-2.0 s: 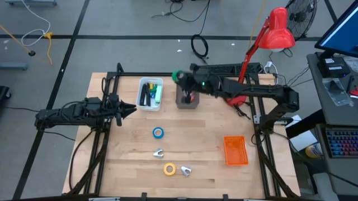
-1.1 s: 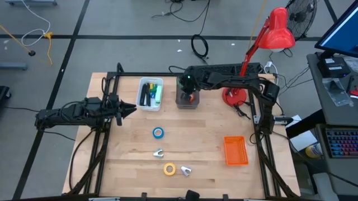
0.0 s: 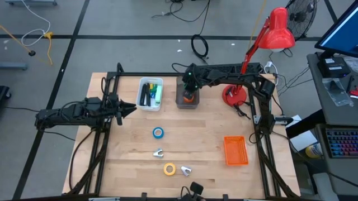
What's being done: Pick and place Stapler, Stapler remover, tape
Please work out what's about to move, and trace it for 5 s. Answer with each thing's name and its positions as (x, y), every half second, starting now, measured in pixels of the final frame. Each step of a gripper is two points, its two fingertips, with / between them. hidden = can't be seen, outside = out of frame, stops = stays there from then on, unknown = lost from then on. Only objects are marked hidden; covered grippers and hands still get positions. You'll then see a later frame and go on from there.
robot's left gripper: (136, 105)/(137, 108) (136, 105)/(137, 108) (136, 105)/(137, 108) (142, 115)/(142, 118) (148, 128)/(149, 131) (151, 128)/(154, 130) (151, 130)/(154, 131) (152, 128)/(156, 130) (155, 129)/(158, 130) (154, 129)/(158, 130) (153, 127)/(160, 130)
robot's right gripper: (185, 89)/(186, 88) (185, 89)/(187, 87) (182, 89)/(184, 86) (194, 100)/(196, 96) (212, 108)/(213, 105) (220, 109)/(221, 106) (223, 104)/(224, 101) stops

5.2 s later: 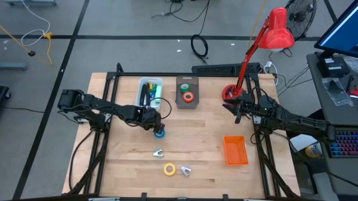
blue tape roll: (159, 133) (159, 133) (163, 129) (175, 99) (184, 90) (187, 92) (185, 98) stops
robot's left gripper: (153, 126)/(160, 129) (154, 129)/(160, 132) (158, 131)/(159, 131) (175, 97)/(176, 97) (185, 84)/(186, 85) (184, 89)/(185, 90) (183, 92)/(184, 93) (185, 92)/(185, 93) stops

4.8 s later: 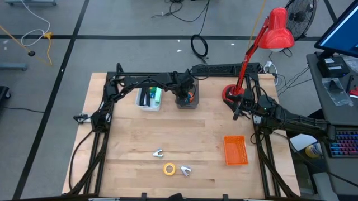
yellow tape roll: (169, 169) (169, 169) (169, 169) (169, 169) (169, 169) (169, 169) (170, 168) (175, 161) (185, 129) (188, 113) (189, 103)
robot's left gripper: (184, 92)/(185, 95) (183, 86)/(186, 93) (181, 86)/(185, 94) (169, 126)/(173, 135) (169, 145)/(171, 155) (173, 156)/(172, 166) (172, 156)/(171, 166) (175, 158)/(175, 159) (184, 128)/(184, 129) (192, 78)/(193, 79) (191, 79)/(192, 80)

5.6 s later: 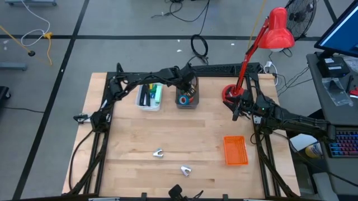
robot's left gripper: (188, 87)/(189, 88) (189, 85)/(190, 86) (187, 84)/(190, 87) (182, 76)/(187, 81) (166, 102)/(171, 109) (154, 128)/(159, 135) (153, 137)/(157, 144) (156, 138)/(158, 146) (160, 142)/(161, 150) (160, 144)/(160, 153) (161, 145)/(161, 151)

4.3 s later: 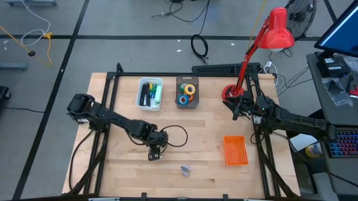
light blue staple remover: (158, 154) (158, 154) (158, 154) (158, 154) (159, 154) (159, 153) (160, 153) (167, 146) (184, 129) (198, 113) (200, 108)
robot's left gripper: (159, 143)/(159, 151) (160, 145)/(160, 153) (161, 145)/(161, 149) (160, 148)/(160, 152) (161, 148)/(161, 151) (161, 147)/(161, 151) (163, 149)/(163, 150) (166, 146)/(166, 146) (187, 126)/(187, 126) (196, 107)/(196, 107) (197, 104)/(197, 104)
robot's right gripper: (223, 101)/(225, 99) (223, 101)/(225, 98) (223, 101)/(225, 99) (223, 101)/(225, 99) (223, 101)/(225, 99) (223, 101)/(225, 99) (223, 101)/(225, 99) (222, 103)/(224, 101) (218, 111)/(218, 108) (212, 114)/(211, 108) (207, 112)/(206, 106)

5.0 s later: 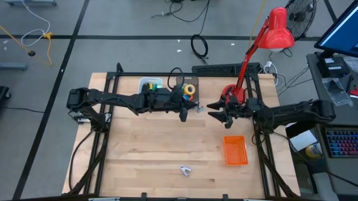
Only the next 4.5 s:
light blue staple remover: (200, 108) (200, 106) (200, 105) (200, 104) (201, 104) (202, 104) (203, 104) (204, 104) (219, 123) (238, 148)
robot's left gripper: (197, 104)/(197, 104) (196, 103)/(196, 103) (196, 101)/(196, 101) (197, 101)/(197, 101) (198, 101)/(198, 101) (198, 102)/(198, 102) (198, 101)/(199, 102) (190, 98)/(193, 103) (178, 109)/(182, 115) (179, 119)/(183, 126)
robot's right gripper: (207, 112)/(206, 106) (204, 112)/(203, 105) (204, 110)/(203, 105) (204, 108)/(204, 104) (204, 107)/(204, 104) (204, 105)/(204, 105) (204, 105)/(204, 105) (206, 104)/(206, 104) (218, 128)/(218, 128) (238, 146)/(238, 146)

